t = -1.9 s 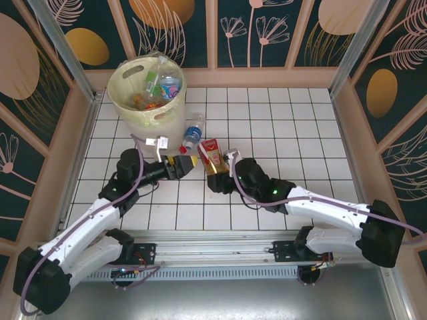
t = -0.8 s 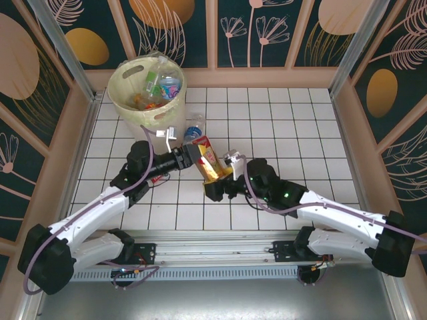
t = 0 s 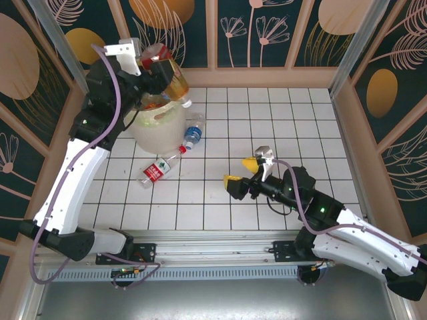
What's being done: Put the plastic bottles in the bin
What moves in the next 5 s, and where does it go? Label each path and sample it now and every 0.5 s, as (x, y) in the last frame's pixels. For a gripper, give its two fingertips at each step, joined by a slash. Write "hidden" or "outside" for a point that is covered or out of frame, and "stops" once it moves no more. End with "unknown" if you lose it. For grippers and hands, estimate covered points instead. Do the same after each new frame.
gold bottle with red label: (167, 75) (135, 70) (129, 72) (129, 83) (129, 86) stops
clear bottle with blue label: (194, 131) (194, 131) (194, 131) (194, 131) (194, 131) (194, 131) (194, 131) (195, 131) (197, 127) (198, 126) (206, 130)
robot's left gripper: (150, 63)/(168, 61) (115, 52)/(138, 51) (116, 59)/(136, 60) (114, 59)/(142, 60) (109, 69)/(139, 63) (141, 112)/(161, 110) (163, 150)/(175, 154) (167, 154)/(177, 159) (171, 155)/(181, 160) (174, 155)/(184, 159) (178, 157)/(187, 160)
robot's right gripper: (225, 176)/(242, 162) (226, 174)/(243, 162) (226, 173)/(244, 161) (225, 164)/(243, 159) (213, 149)/(228, 148) (197, 138)/(210, 140) (192, 144)/(203, 146) (189, 143)/(199, 146) (192, 139)/(201, 141) (196, 136)/(204, 137) (203, 142)/(209, 143)

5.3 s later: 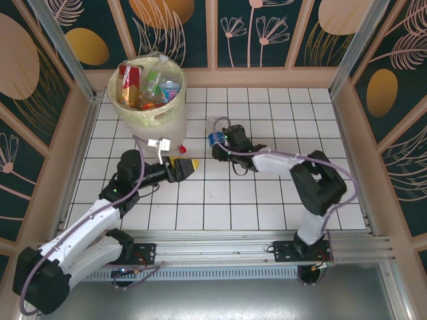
clear bottle with blue label: (216, 137) (220, 146) (216, 158) (215, 157) (210, 133) (180, 93) (148, 80) (140, 83) (137, 87) stops
robot's left gripper: (187, 160)/(197, 162) (201, 161)/(211, 157) (209, 150)/(216, 146) (209, 150)/(215, 147) (204, 122)/(211, 121) (165, 68)/(181, 69) (123, 64)/(141, 64) (125, 65)/(145, 68) (120, 61)/(149, 63) (130, 95)/(159, 100) (158, 137)/(183, 147)
robot's right gripper: (215, 151)/(221, 151) (222, 163)/(227, 162) (222, 177)/(226, 175) (219, 180)/(225, 177) (221, 179)/(234, 170) (228, 175)/(241, 163) (228, 175)/(243, 164) (228, 176)/(242, 165) (227, 176)/(241, 166) (225, 179)/(238, 168) (224, 182)/(237, 170)

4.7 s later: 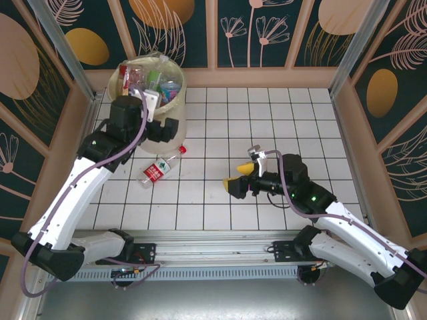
clear bottle with red label and cap: (160, 167) (160, 167) (160, 167) (161, 169) (175, 173) (193, 177) (216, 157) (220, 97) (183, 65) (152, 64) (150, 70)
robot's left gripper: (145, 113)/(172, 120) (160, 146)/(184, 157) (156, 159)/(177, 171) (154, 163)/(173, 177) (161, 171)/(178, 180) (185, 176)/(199, 183) (209, 165)/(222, 170) (222, 104)/(236, 109) (175, 72)/(193, 76) (139, 69)/(157, 72) (138, 76)/(156, 80)
robot's right gripper: (224, 181)/(237, 169) (225, 182)/(237, 170) (227, 183)/(239, 170) (228, 184)/(240, 170) (229, 183)/(241, 171) (228, 184)/(241, 172) (235, 179)/(250, 168) (240, 176)/(255, 165) stops

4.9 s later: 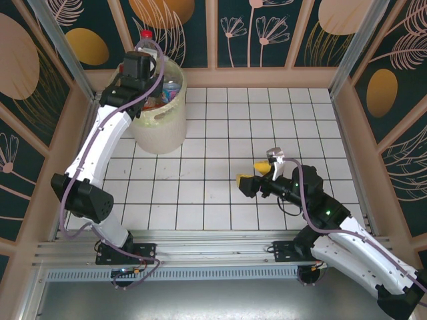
clear bottle with red label and cap: (149, 69) (154, 75) (154, 78) (153, 80) (152, 83) (150, 85) (148, 85) stops
robot's left gripper: (137, 75)/(155, 79) (136, 76)/(160, 81) (138, 71)/(155, 73) (143, 82)/(156, 84) (137, 62)/(157, 64) (139, 66)/(158, 68) (138, 67)/(155, 68) (123, 57)/(147, 57) (98, 71)/(128, 68) (107, 76)/(132, 74) (109, 75)/(135, 72)

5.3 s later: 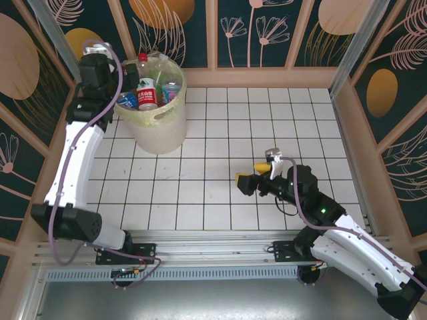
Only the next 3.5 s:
robot's left gripper: (98, 72)/(128, 68) (104, 96)/(133, 93) (118, 136)/(141, 130) (119, 163)/(141, 155) (114, 155)/(139, 150) (117, 148)/(142, 146) (115, 148)/(140, 145) (114, 145)/(138, 141)
robot's right gripper: (237, 175)/(254, 167) (245, 164)/(265, 159) (262, 161)/(285, 160) (276, 156)/(301, 159) (284, 152)/(308, 154) (288, 148)/(311, 151) (288, 143)/(311, 146) (288, 143)/(311, 146)

